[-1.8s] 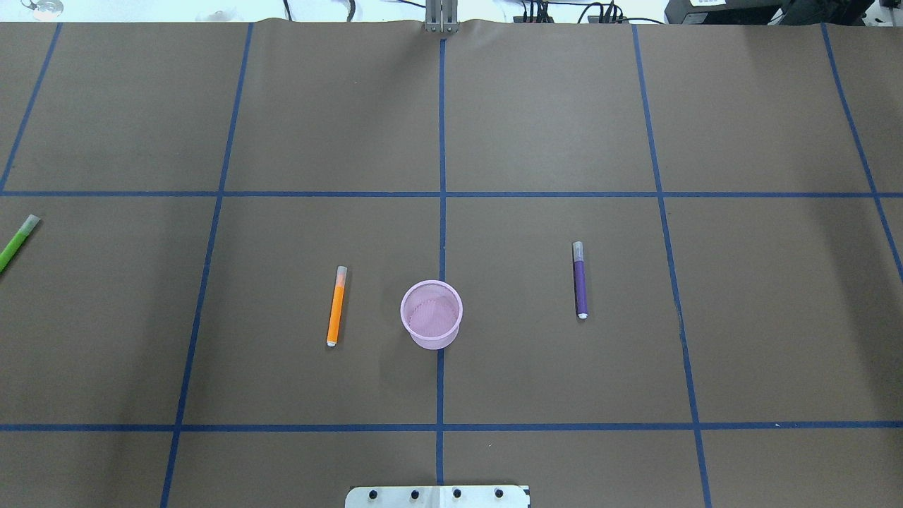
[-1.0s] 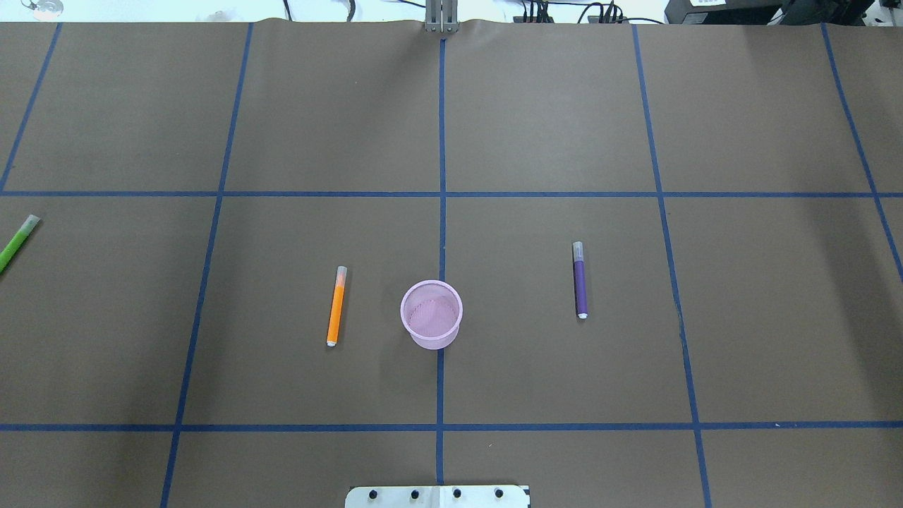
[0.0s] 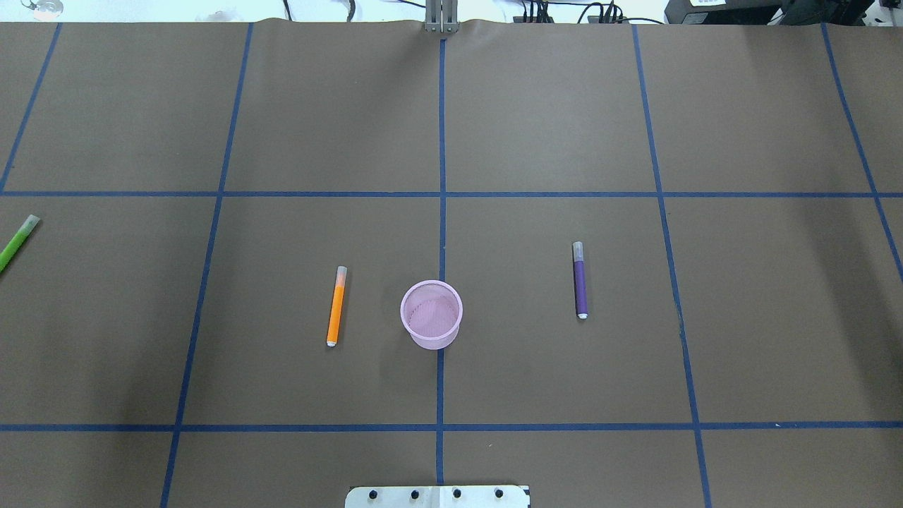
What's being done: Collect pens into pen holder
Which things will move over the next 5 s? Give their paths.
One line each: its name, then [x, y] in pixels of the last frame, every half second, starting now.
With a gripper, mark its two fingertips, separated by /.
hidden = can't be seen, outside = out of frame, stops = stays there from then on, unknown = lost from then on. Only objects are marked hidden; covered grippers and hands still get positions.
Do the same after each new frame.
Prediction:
yellow pen: hidden hidden hidden hidden hidden hidden hidden hidden [896, 171] [763, 130] [637, 145]
robot's right gripper: outside outside outside outside outside outside outside outside outside [755, 127]/[761, 123] [625, 126]/[632, 121]

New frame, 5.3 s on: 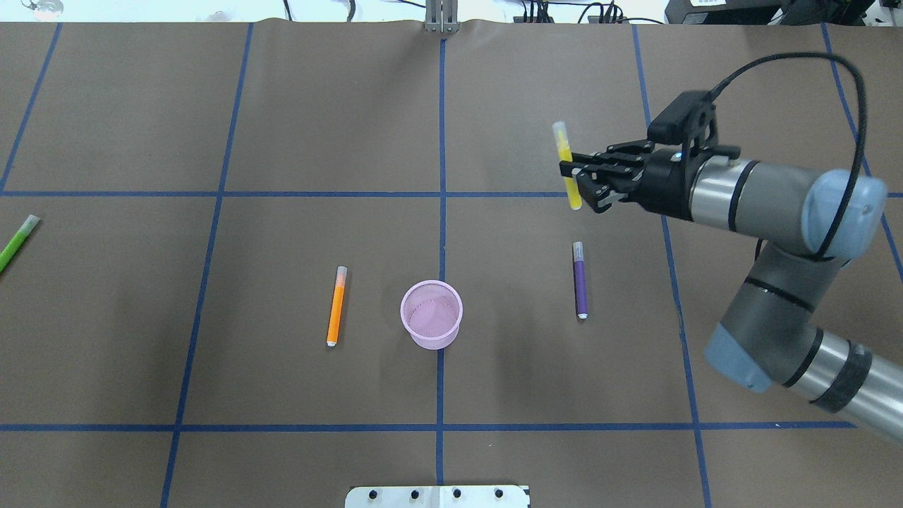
yellow pen: [567, 165] [446, 257] [416, 282] [433, 308] stops
robot's left gripper: outside outside outside outside outside outside outside outside/[9, 251] outside/[20, 250] [2, 233]/[28, 247] [7, 236]/[29, 248]
robot's right gripper: [556, 170]/[563, 163] [432, 264]/[440, 256] [405, 279]/[414, 271] [393, 287]/[417, 265] [388, 283]/[437, 249] [476, 202]/[527, 190] [611, 141]/[661, 130] [662, 131]/[710, 117] [666, 133]/[715, 120] stops

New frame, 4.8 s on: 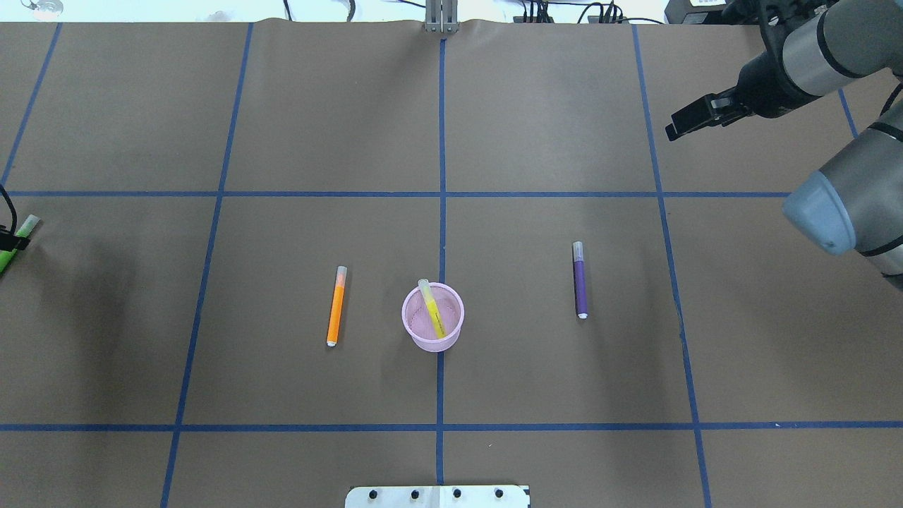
green pen: [16, 246] [16, 246] [18, 243] [42, 223] [66, 202] [110, 174] [247, 166] [390, 216] [426, 268] [446, 310] [446, 316]
robot's left gripper: [5, 235]/[28, 248] [9, 238]/[30, 249] [14, 240]/[32, 250] [23, 239]/[33, 245] [52, 223]/[58, 227] [120, 158]/[124, 164] [252, 149]/[256, 156] [394, 200]/[400, 207] [439, 260]/[445, 268] [443, 276]/[453, 290] [425, 261]/[454, 305]

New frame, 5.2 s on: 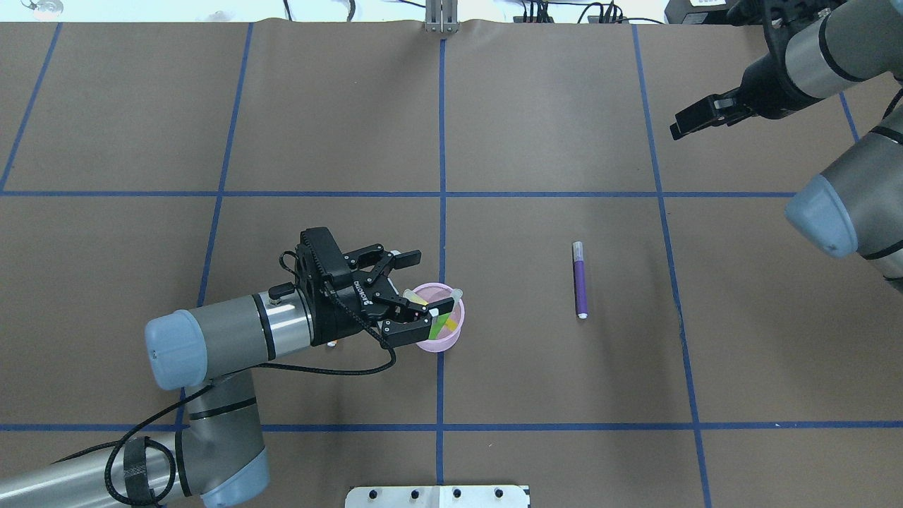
robot's left gripper: [421, 256]/[452, 300] [367, 215]/[400, 254] [291, 185]/[335, 214] [229, 169]/[278, 195] [221, 163]/[270, 190] stops
robot's right gripper: [674, 134]/[724, 121] [674, 134]/[724, 123] [660, 142]/[712, 137] [610, 188]/[663, 186] [571, 247]/[622, 242] [565, 266]/[606, 262] [565, 265]/[590, 263] [568, 266]/[587, 265] [571, 269]/[589, 268] [573, 271]/[590, 270] [573, 271]/[582, 270]

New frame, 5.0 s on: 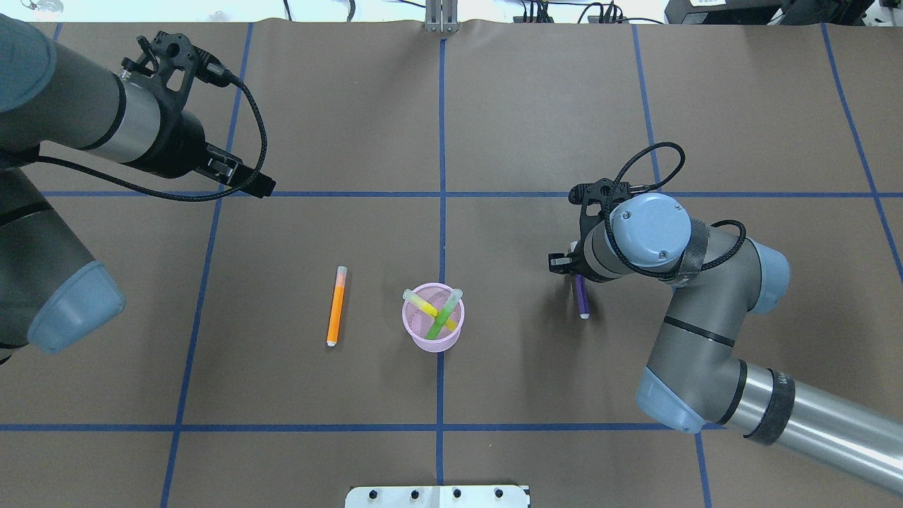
purple pen: [578, 279] [560, 239] [492, 232] [431, 271] hidden hidden [442, 313] stops
robot's left gripper: [222, 163]/[271, 189] [226, 165]/[274, 193] [227, 168]/[274, 195] [229, 170]/[276, 196] [228, 170]/[275, 197] [228, 170]/[275, 197] [236, 186]/[283, 211] [272, 245]/[324, 258] [291, 290]/[341, 301] [307, 298]/[349, 307] [321, 299]/[347, 305]
robot's right gripper: [573, 270]/[582, 270] [553, 230]/[563, 229] [478, 222]/[489, 218] [424, 266]/[434, 260] [411, 283]/[420, 277] [394, 293]/[427, 272] [414, 259]/[466, 236] [504, 191]/[557, 184] [605, 143]/[660, 137] [673, 132]/[726, 119] [688, 134]/[740, 119]

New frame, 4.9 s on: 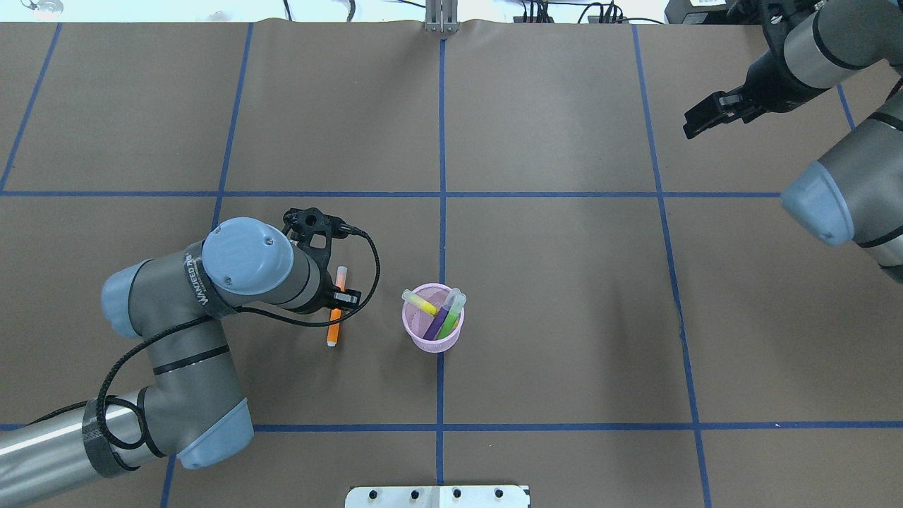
orange pen: [337, 306] [337, 306] [337, 306] [338, 306] [366, 266] [395, 233] [425, 251] [431, 291] [434, 321] [433, 333] [433, 333]
robot's left gripper: [319, 299]/[347, 306] [329, 298]/[352, 303] [331, 298]/[349, 302] [333, 298]/[347, 301] [347, 262]/[356, 264] [397, 220]/[405, 225] [437, 244]/[444, 250] [446, 266]/[453, 273] [434, 258]/[457, 285] [406, 243]/[440, 280] [304, 182]/[342, 208]
robot's right gripper: [688, 133]/[740, 119] [689, 134]/[741, 120] [689, 134]/[741, 120] [689, 134]/[741, 120] [688, 133]/[740, 119] [688, 133]/[740, 118] [687, 131]/[739, 117] [687, 131]/[739, 117] [691, 127]/[743, 113] [725, 109]/[778, 96] [796, 133]/[850, 124]

